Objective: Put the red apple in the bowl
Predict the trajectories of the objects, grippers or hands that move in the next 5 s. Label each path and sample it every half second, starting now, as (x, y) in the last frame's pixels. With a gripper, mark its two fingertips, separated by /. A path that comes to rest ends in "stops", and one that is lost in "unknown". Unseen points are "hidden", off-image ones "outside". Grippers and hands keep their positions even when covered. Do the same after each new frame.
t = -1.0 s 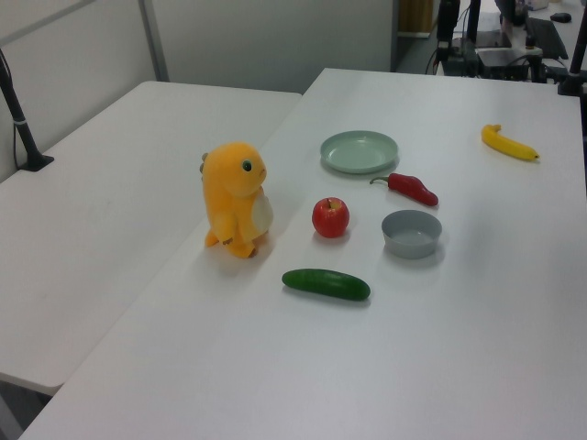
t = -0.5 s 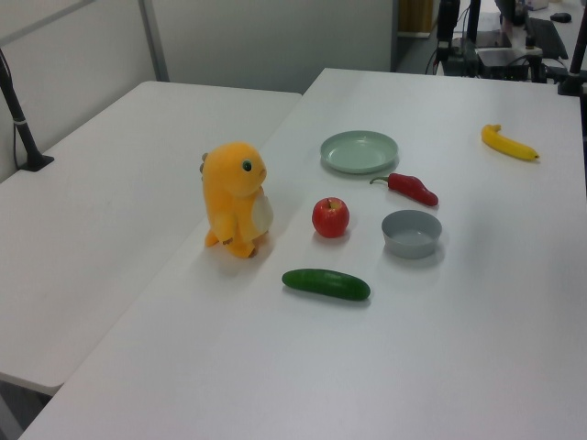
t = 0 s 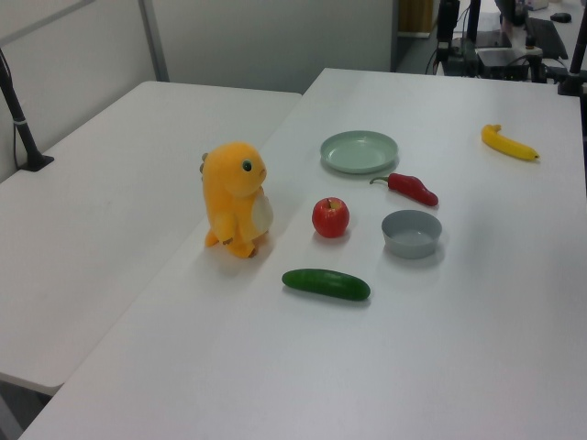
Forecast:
red apple: (330, 217) (330, 217) (330, 217) (330, 217) (330, 217) (330, 217) (330, 217) (329, 214) (328, 200) (349, 144) (401, 114)
gripper: (445, 49)/(442, 62) (437, 60)/(436, 73) (402, 81)/(399, 95) (370, 119)/(364, 135) (351, 149)/(343, 166) (339, 182)/(331, 203) (339, 200)/(332, 223) (338, 206)/(334, 225) (334, 195)/(330, 214) (357, 137)/(352, 154) (411, 93)/(405, 110)

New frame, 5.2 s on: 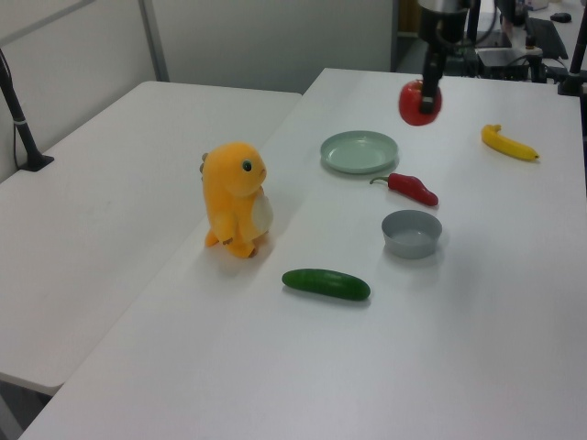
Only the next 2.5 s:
red apple: (420, 103) (445, 149) (422, 194) (411, 221) (414, 228) (416, 231)
gripper: (429, 95)/(425, 112) (456, 144)/(456, 163) (429, 187)/(425, 206) (419, 214)/(416, 233) (422, 213)/(416, 238) (422, 199)/(415, 224)

